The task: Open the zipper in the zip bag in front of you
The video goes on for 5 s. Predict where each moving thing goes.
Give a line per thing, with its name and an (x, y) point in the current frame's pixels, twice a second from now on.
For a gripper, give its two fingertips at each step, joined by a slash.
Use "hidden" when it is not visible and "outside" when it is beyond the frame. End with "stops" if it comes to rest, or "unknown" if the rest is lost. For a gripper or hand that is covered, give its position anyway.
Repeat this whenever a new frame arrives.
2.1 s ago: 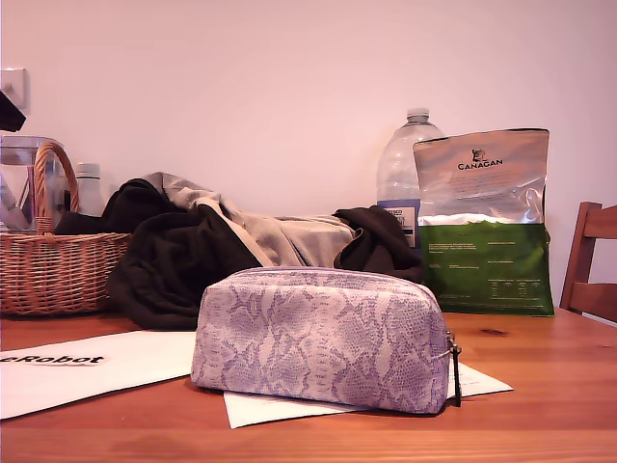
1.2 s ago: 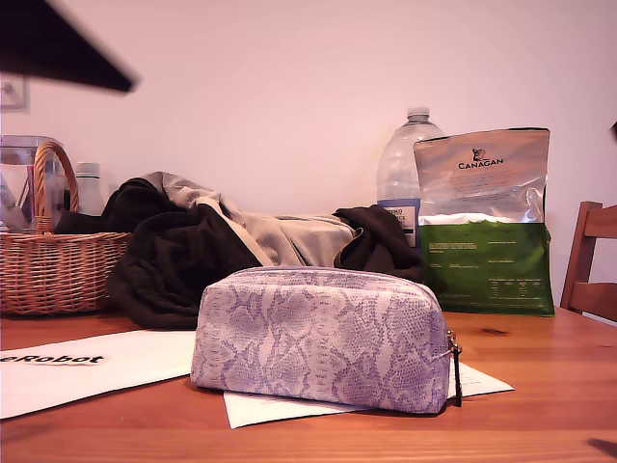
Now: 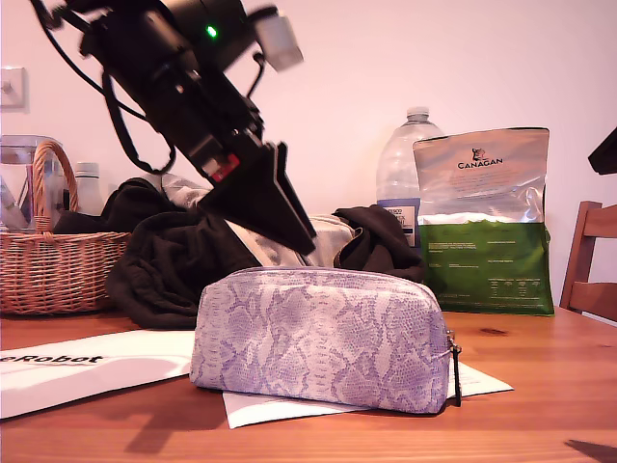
robot's left gripper: (313, 242)/(313, 254) (310, 288)/(308, 298) (309, 292)/(309, 294) (306, 290)/(306, 291) (307, 290)/(306, 291) (314, 283)/(313, 284) stops
robot's right gripper: (593, 166)/(593, 166) (575, 186)/(597, 193) (500, 282)/(516, 278) (460, 365)/(480, 353) (451, 397)/(470, 380) (432, 386)/(444, 368) (439, 396)/(446, 386) (433, 395)/(441, 390) (421, 376)/(446, 391) (435, 361)/(464, 381) (428, 379)/(452, 377)

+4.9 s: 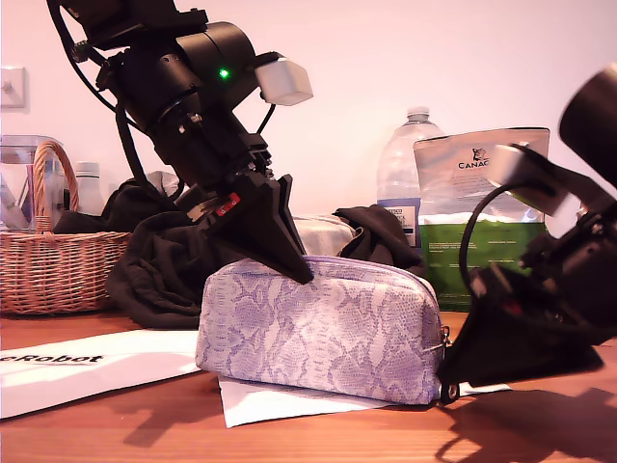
purple snakeskin-pattern zip bag: (321, 329) (320, 328) (316, 328) (316, 328) (317, 329) (318, 330) (319, 332) (322, 332) (328, 331) (333, 328) (338, 326)
white printed paper sheet: (335, 378) (335, 378) (334, 376) (334, 376) (334, 376) (334, 376) (334, 376) (337, 377) (343, 377) (348, 377) (351, 377)
robot's right gripper: (435, 381)/(461, 383) (432, 378)/(442, 376) (435, 385)/(435, 385) (421, 384)/(428, 385) (415, 365)/(426, 366) (425, 400)/(427, 400) (426, 409)/(428, 410) (438, 350)/(440, 352) (408, 279)/(410, 281) (389, 238)/(391, 240) (355, 215)/(357, 218)

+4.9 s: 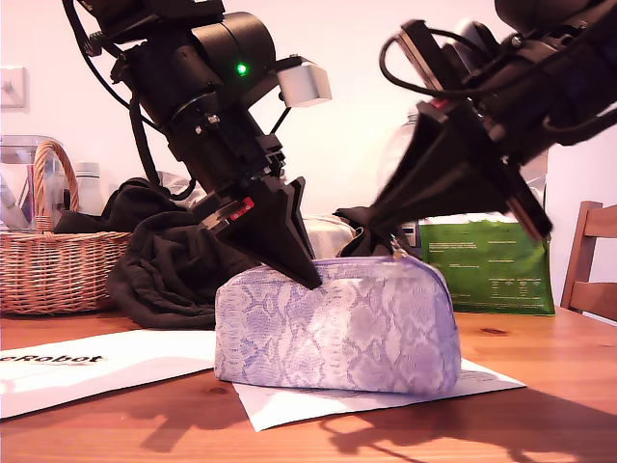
robot's left gripper: (323, 290)/(323, 291) (323, 289)/(323, 290) (325, 289)/(325, 290) (326, 290)/(325, 291) (326, 290)/(326, 291) (324, 290)/(324, 291) (313, 285)/(313, 286) (302, 285)/(300, 292) (264, 291)/(271, 288) (243, 185)/(255, 173) (256, 221)/(257, 221)
robot's right gripper: (360, 219)/(361, 221) (305, 229)/(307, 232) (292, 214)/(303, 228) (307, 224)/(338, 253) (372, 233)/(394, 228) (381, 317)/(403, 306) (366, 297)/(372, 296) (369, 293)/(370, 293) stops

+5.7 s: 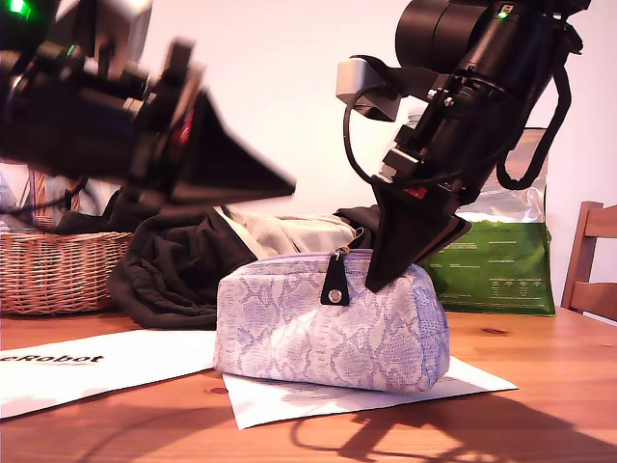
purple snakeskin-pattern zip bag: (332, 321) (332, 321) (332, 321) (332, 321) (333, 321) (333, 321) (337, 323) (341, 324) (343, 325) (345, 325) (349, 325)
white printed paper sheet: (341, 377) (341, 377) (341, 377) (342, 377) (342, 377) (343, 377) (346, 375) (350, 373) (352, 372) stops
robot's left gripper: (286, 200)/(286, 200) (300, 258)/(317, 249) (317, 304)/(336, 296) (339, 289)/(357, 281) (339, 295)/(349, 291) (361, 287)/(362, 287) (326, 278)/(327, 278) (293, 273)/(294, 272) (257, 273)/(258, 273) (200, 297)/(201, 296) (187, 311)/(192, 308)
robot's right gripper: (366, 291)/(367, 290) (366, 291)/(368, 290) (366, 291)/(368, 291) (366, 291)/(368, 291) (366, 291)/(368, 291) (367, 292)/(369, 292) (376, 294)/(377, 293) (382, 295)/(383, 294) (389, 297)/(390, 296) stops

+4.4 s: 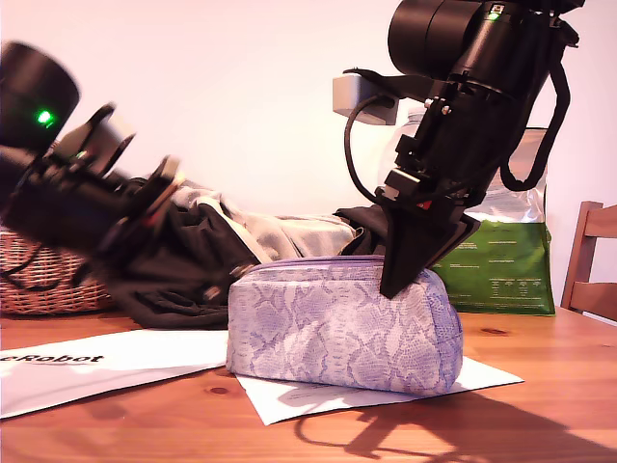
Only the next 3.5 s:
robot's left gripper: (213, 286)/(214, 285) (190, 310)/(192, 309) (181, 282)/(202, 266) (183, 239)/(202, 222) (191, 235)/(202, 224) (165, 168)/(165, 168) (114, 210)/(115, 210) (67, 125)/(67, 125)
robot's right gripper: (389, 297)/(391, 297) (389, 298)/(391, 297) (396, 299)/(398, 298) (374, 306)/(393, 296) (394, 203)/(416, 202) (385, 130)/(389, 130) (513, 146)/(514, 147) outside

